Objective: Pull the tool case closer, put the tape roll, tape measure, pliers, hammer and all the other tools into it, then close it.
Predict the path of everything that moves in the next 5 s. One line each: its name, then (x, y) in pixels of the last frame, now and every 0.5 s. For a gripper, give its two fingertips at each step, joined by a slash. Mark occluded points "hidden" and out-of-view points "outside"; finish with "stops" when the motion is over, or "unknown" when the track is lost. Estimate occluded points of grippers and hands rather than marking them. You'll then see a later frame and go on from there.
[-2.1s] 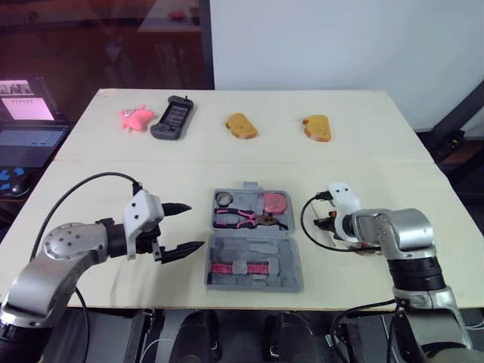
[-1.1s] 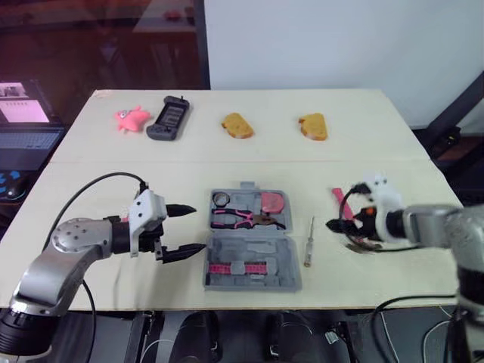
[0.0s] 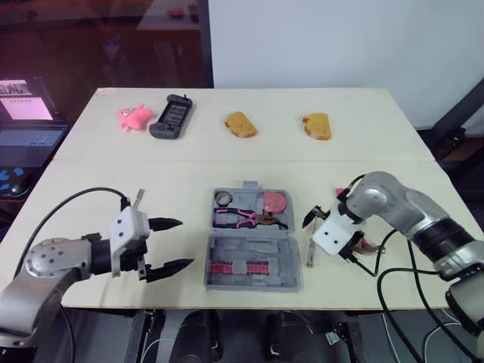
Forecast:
clear tester screwdriver: (312, 244) (312, 244) (312, 245) (313, 229) (316, 206) (323, 241) (322, 243) (319, 243) stops
left gripper: (183, 223)/(194, 259) (181, 220)/(193, 257) (180, 217)/(192, 254) (181, 212)/(193, 249) (184, 205)/(194, 241) (184, 203)/(194, 240) (185, 204)/(195, 241) (185, 205)/(195, 241) (187, 207)/(196, 245) stops
right gripper: (302, 228)/(330, 231) (303, 235)/(320, 242) (307, 238)/(316, 242) (310, 224)/(315, 228) (313, 203)/(314, 210) (320, 238)/(318, 242) (318, 239)/(318, 245) (323, 241)/(317, 250) (324, 242)/(315, 253) (321, 242)/(314, 254) (320, 243)/(316, 250)

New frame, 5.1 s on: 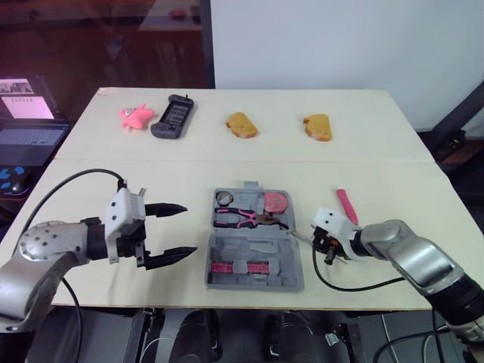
clear tester screwdriver: (318, 245) (311, 230) (285, 225) (256, 234) (246, 240) (240, 242) (238, 238) stops
left gripper: (188, 209)/(198, 247) (183, 210)/(193, 247) (164, 221)/(177, 257) (163, 248)/(180, 284) (174, 256)/(192, 290) (175, 260)/(193, 293) (175, 260)/(193, 293) (175, 257)/(192, 290) (174, 253)/(190, 287) (170, 248)/(186, 282) (169, 246)/(184, 280)
right gripper: (319, 243)/(316, 249) (312, 228)/(310, 235) (282, 221)/(280, 228) (255, 231)/(254, 239) (246, 236)/(245, 244) (237, 239)/(235, 248) (234, 236)/(230, 248) (231, 235)/(228, 245) (226, 236)/(226, 240) (225, 235)/(226, 238) (229, 233)/(230, 237)

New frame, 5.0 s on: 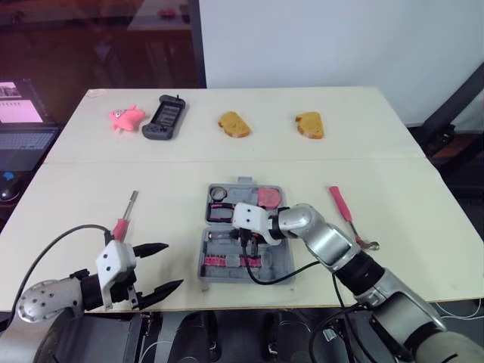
left gripper: (169, 246)/(184, 280) (168, 243)/(182, 277) (141, 239)/(158, 269) (45, 241)/(74, 258) (37, 235)/(66, 251) (77, 221)/(100, 243) (146, 214)/(157, 250) (196, 204)/(194, 247) (209, 203)/(205, 247) (203, 210)/(205, 253) (198, 209)/(204, 251)
right gripper: (229, 233)/(230, 237) (232, 231)/(233, 235) (263, 205)/(262, 214) (368, 207)/(351, 230) (381, 211)/(364, 236) (352, 200)/(342, 230) (326, 212)/(318, 245) (365, 228)/(343, 251) (396, 235)/(367, 247) (380, 229)/(353, 236) (368, 232)/(354, 236)

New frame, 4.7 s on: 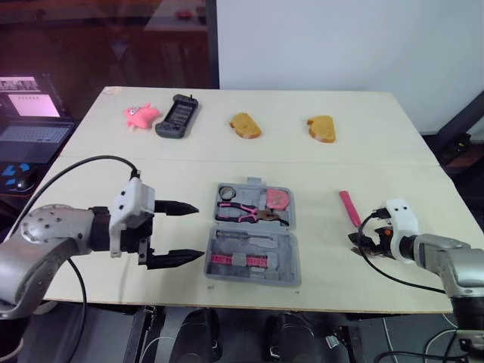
pink-handled hammer: (358, 226) (359, 226) (346, 220) (343, 211) (345, 201) (347, 190) (298, 215) (260, 240) (250, 244) (244, 244) (244, 247)
left gripper: (200, 210)/(205, 253) (197, 209)/(203, 250) (197, 208)/(203, 248) (195, 207)/(201, 247) (192, 208)/(198, 246) (189, 208)/(195, 245) (167, 211)/(172, 247) (159, 228)/(165, 265) stops
right gripper: (374, 231)/(348, 236) (364, 232)/(358, 236) (350, 226)/(346, 230) (348, 218)/(344, 222) (353, 209)/(349, 213) (358, 200)/(354, 204) (316, 214)/(314, 221) (278, 235)/(277, 243) (265, 238)/(265, 246) (260, 240)/(259, 248) (259, 237)/(255, 256)

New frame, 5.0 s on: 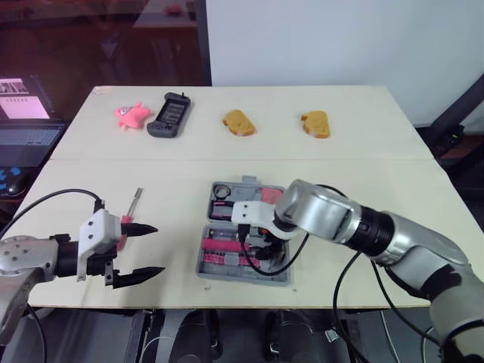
left gripper: (159, 230)/(166, 268) (161, 228)/(168, 265) (162, 228)/(169, 265) (161, 228)/(167, 265) (160, 228)/(166, 265) (160, 226)/(166, 263) (160, 225)/(166, 262) (160, 225)/(166, 263) (159, 226)/(165, 263) (157, 226)/(165, 261) (85, 242)/(107, 265)
right gripper: (259, 237)/(255, 256) (241, 236)/(240, 240) (238, 235)/(239, 239) (235, 239)/(236, 243) (236, 243)/(237, 247) (236, 247)/(237, 250) (236, 247)/(237, 251) (236, 247)/(237, 251) (238, 238)/(238, 244) (248, 214)/(247, 223) (346, 201)/(329, 222)

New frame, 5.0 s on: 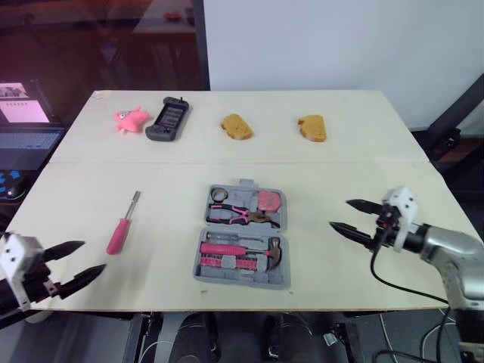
pink-handled screwdriver: (125, 224) (125, 224) (125, 224) (125, 224) (125, 224) (125, 224) (125, 224) (120, 222) (170, 205) (198, 232) (191, 254)
left gripper: (85, 242)/(107, 265) (42, 238)/(70, 253) (51, 244)/(85, 250) (69, 238)/(103, 240) (93, 223)/(120, 226) (108, 218)/(128, 223) (121, 216)/(132, 221) (121, 219)/(126, 222) (169, 201)/(173, 208) (197, 229)/(197, 239) (191, 251)/(189, 261)
right gripper: (346, 201)/(329, 222) (386, 203)/(365, 220) (307, 178)/(298, 207) (258, 166)/(258, 205) (258, 171)/(259, 213) (261, 172)/(260, 213) (265, 173)/(262, 214) (266, 172)/(264, 212) (281, 190)/(278, 229) (295, 211)/(288, 251) (303, 226)/(295, 267)

